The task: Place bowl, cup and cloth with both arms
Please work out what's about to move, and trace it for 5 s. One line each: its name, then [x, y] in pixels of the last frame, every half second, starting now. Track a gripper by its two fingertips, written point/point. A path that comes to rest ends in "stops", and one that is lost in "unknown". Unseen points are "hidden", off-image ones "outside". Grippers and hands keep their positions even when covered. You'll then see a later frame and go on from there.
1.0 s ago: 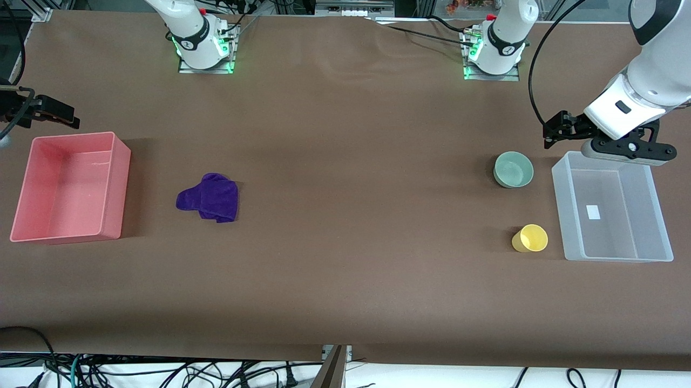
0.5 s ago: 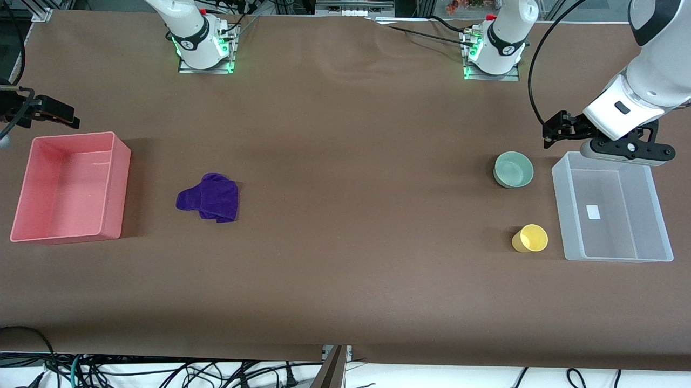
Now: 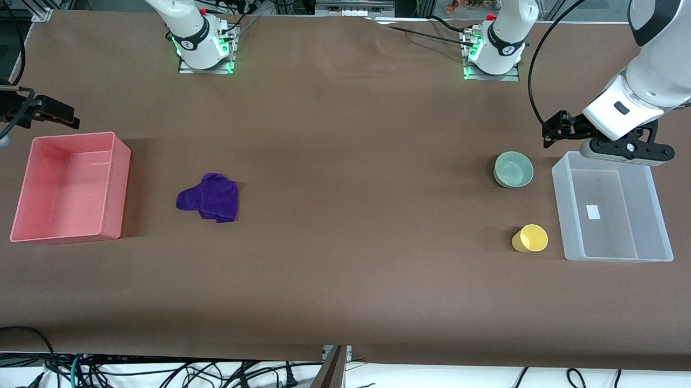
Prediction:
green bowl: [514, 169] [514, 169] [514, 169] [514, 169] [514, 169] [512, 169] [509, 167] [541, 171] [575, 175] [590, 185] [593, 196]
robot's left gripper: [546, 144]/[589, 149] [542, 141]/[584, 146] [521, 157]/[557, 161] [487, 171]/[517, 170] [503, 173]/[532, 179] [514, 170]/[539, 183] [516, 176]/[523, 181] [531, 181]/[532, 181] [588, 189]/[589, 190] [616, 196]/[617, 197] [606, 203]/[616, 209]
robot's right gripper: [32, 124]/[76, 125] [31, 125]/[75, 125] [30, 125]/[75, 126] [40, 135]/[83, 135] [92, 170]/[128, 168] [164, 198]/[195, 198] [197, 204]/[226, 202] [212, 200]/[234, 198] [222, 200]/[223, 200] [214, 201]/[215, 201] [198, 196]/[199, 196]

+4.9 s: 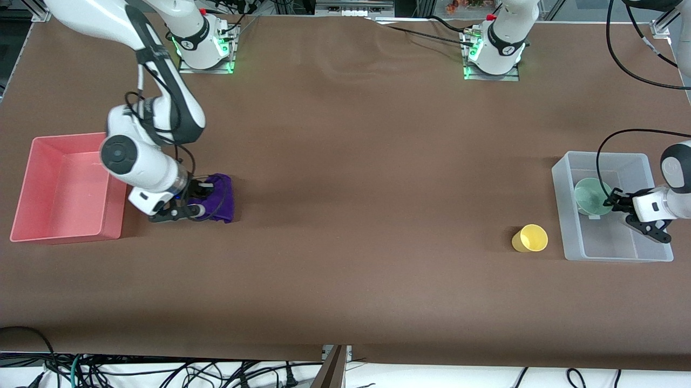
yellow cup: [530, 238] [530, 238] [530, 238] [530, 238] [529, 237] [543, 225] [586, 195] [606, 187] [596, 187] stops
purple cloth: [211, 198] [138, 178] [60, 155] [38, 155] [85, 192] stops
robot's left gripper: [606, 203]/[613, 207] [608, 201]/[635, 219] [552, 215]/[580, 235] [538, 233]/[563, 251] [537, 239]/[542, 242] [550, 231]/[551, 232] [604, 201]/[604, 201] [620, 194]/[621, 194] [609, 188]/[616, 193] [615, 185]/[645, 204] [593, 167]/[637, 182]
robot's right gripper: [204, 197]/[204, 197] [133, 179]/[134, 178] [15, 137]/[16, 136] outside outside/[14, 147] outside/[25, 148] [58, 162]/[102, 155] [44, 152]/[92, 147] [28, 133]/[78, 130] [30, 128]/[78, 129] [35, 131]/[82, 131]

